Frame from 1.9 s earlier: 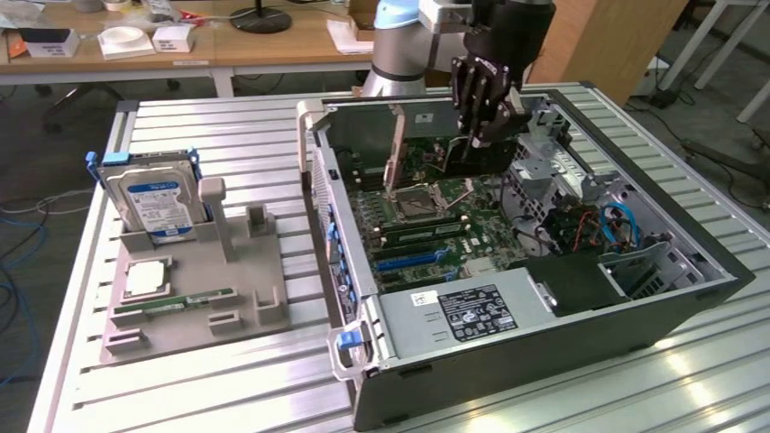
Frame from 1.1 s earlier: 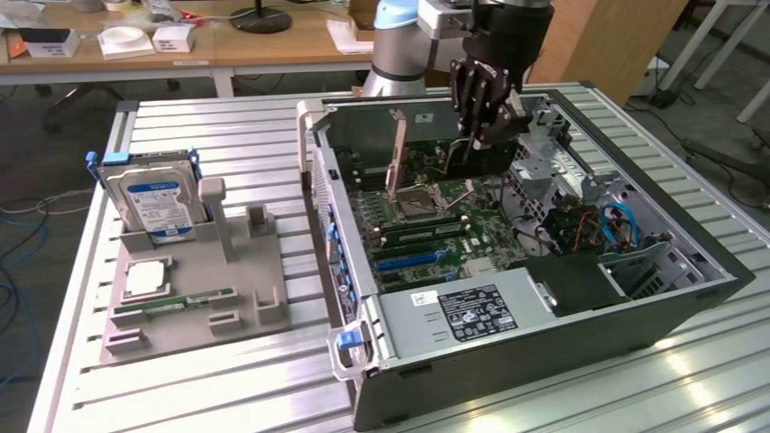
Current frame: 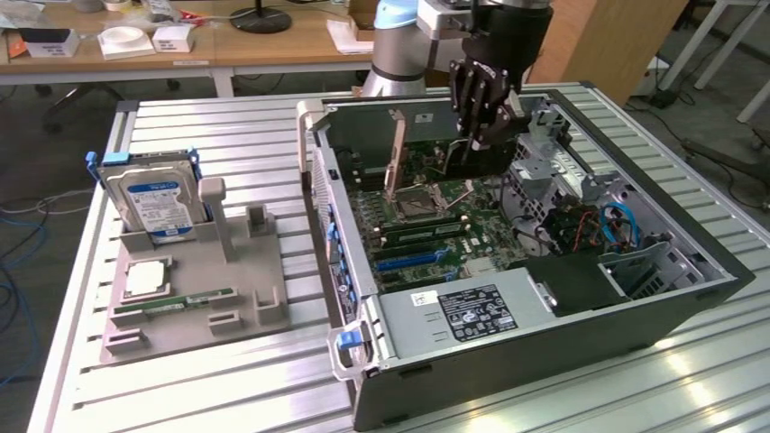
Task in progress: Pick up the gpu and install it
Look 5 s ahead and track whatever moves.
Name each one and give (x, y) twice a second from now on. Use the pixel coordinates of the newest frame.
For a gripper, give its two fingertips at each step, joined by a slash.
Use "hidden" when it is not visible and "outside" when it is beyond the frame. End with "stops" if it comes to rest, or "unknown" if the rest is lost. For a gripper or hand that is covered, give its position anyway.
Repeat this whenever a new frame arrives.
black graphics card with metal bracket: (450, 160) (448, 164) (446, 167) (442, 169) (439, 171) (439, 174) (439, 177) (438, 180) (436, 183) (434, 187) (433, 189)
gripper: (463, 154)/(469, 162) (462, 158)/(468, 166) (460, 161)/(466, 169) (453, 162)/(459, 170) (453, 165)/(458, 173) (454, 169)/(459, 177) (452, 171)/(458, 180) (451, 173)/(457, 181) (449, 176)/(455, 185) (447, 180)/(452, 188) (445, 182)/(450, 191)

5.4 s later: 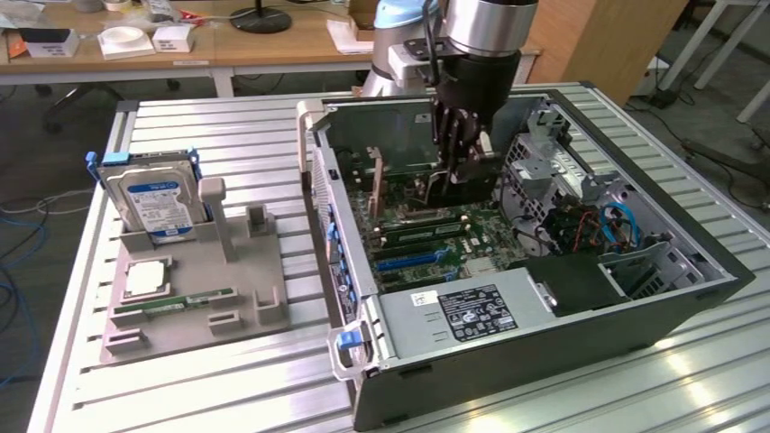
black graphics card with metal bracket: (432, 191) (432, 194) (431, 196) (431, 199) (431, 201) (430, 203) (427, 207) (426, 210) (424, 212) stops
gripper: (445, 184)/(450, 192) (446, 186)/(451, 195) (447, 189)/(452, 198) (447, 191)/(452, 200) (445, 195)/(450, 204) (443, 198)/(448, 207) (441, 201)/(446, 210) (440, 204)/(444, 213) (439, 205)/(444, 214) stops

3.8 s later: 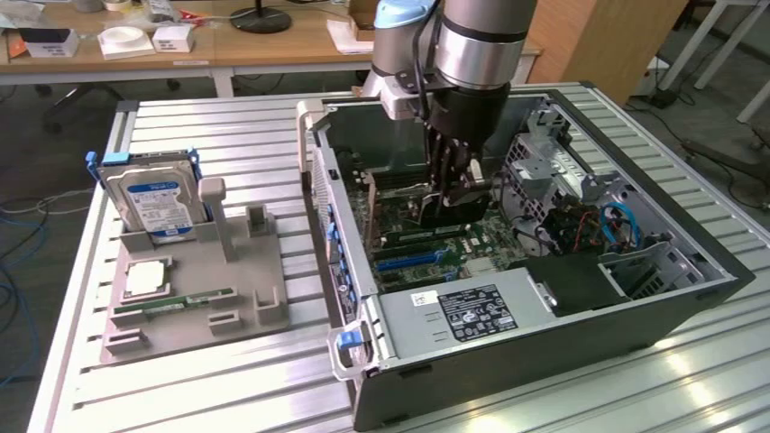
black graphics card with metal bracket: (425, 212) (423, 213) (421, 215) (420, 217) (418, 218) (416, 220) (415, 222) (414, 224) (414, 226) stops
gripper: (439, 205)/(444, 214) (439, 205)/(443, 214) (434, 206)/(439, 215) (433, 209)/(437, 218) (431, 213)/(436, 222) (430, 216)/(435, 225) (429, 218)/(433, 227) (428, 220)/(432, 229) stops

